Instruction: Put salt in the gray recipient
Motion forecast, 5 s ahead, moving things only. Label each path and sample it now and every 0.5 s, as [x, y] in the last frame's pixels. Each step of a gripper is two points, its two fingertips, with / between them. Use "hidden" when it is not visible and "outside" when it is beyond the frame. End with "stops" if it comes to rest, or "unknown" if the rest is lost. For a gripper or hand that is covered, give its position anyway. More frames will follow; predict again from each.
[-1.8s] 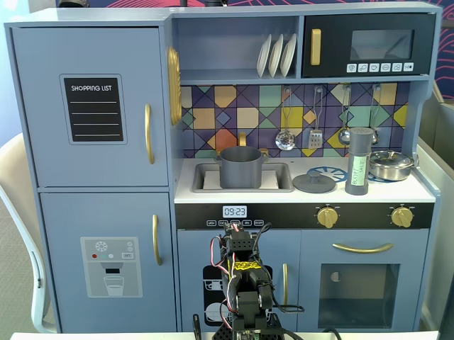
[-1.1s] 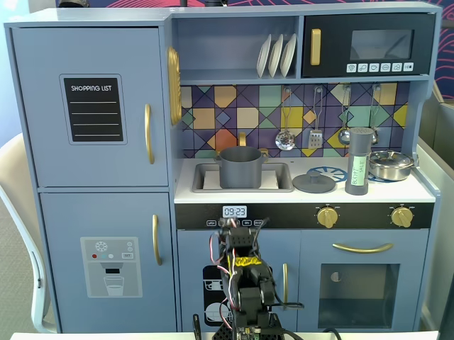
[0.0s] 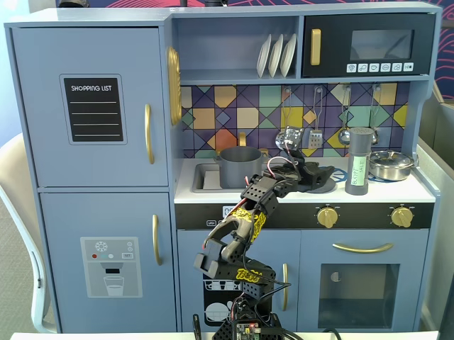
gray salt shaker with green label: [359, 161] [359, 161] [359, 161] [359, 161] [359, 161] [359, 160] [338, 147] [288, 120] [246, 108] [229, 111] [224, 118]
black robot gripper: [322, 168]/[334, 167] [334, 166]/[349, 166] [346, 165]/[365, 164] [351, 161]/[373, 160] [353, 157]/[377, 157] [353, 155]/[377, 155] [333, 142]/[353, 146] [282, 113]/[300, 125] [243, 96]/[252, 116] [230, 98]/[228, 118] [230, 107]/[218, 123]

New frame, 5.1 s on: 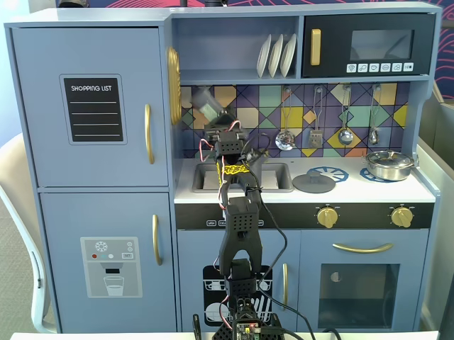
gray salt shaker with green label: [223, 119] [217, 116] [221, 121] [233, 132] [233, 132] [231, 130] [235, 115] [297, 110] [342, 135] [347, 152] [356, 160]
black robot gripper: [231, 108]/[216, 124] [225, 105]/[209, 121] [230, 110]/[214, 127] [242, 120]/[225, 136] [241, 120]/[225, 136] [240, 118]/[223, 134] [240, 101]/[230, 122] [292, 101]/[304, 119] [336, 132]/[358, 133] [340, 148]/[362, 147] [350, 155]/[374, 154]

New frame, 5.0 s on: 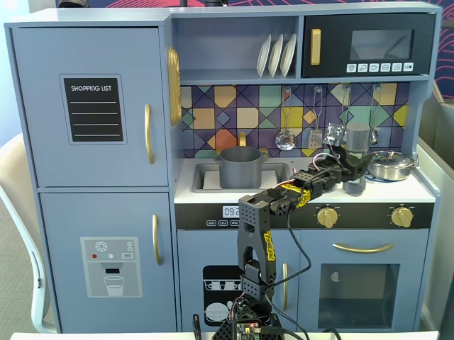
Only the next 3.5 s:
black robot gripper: [350, 155]/[374, 154] [350, 157]/[374, 157] [350, 162]/[374, 161] [351, 174]/[372, 174] [320, 191]/[337, 192] [257, 218]/[267, 219] [237, 234]/[243, 234] [238, 236]/[243, 236]

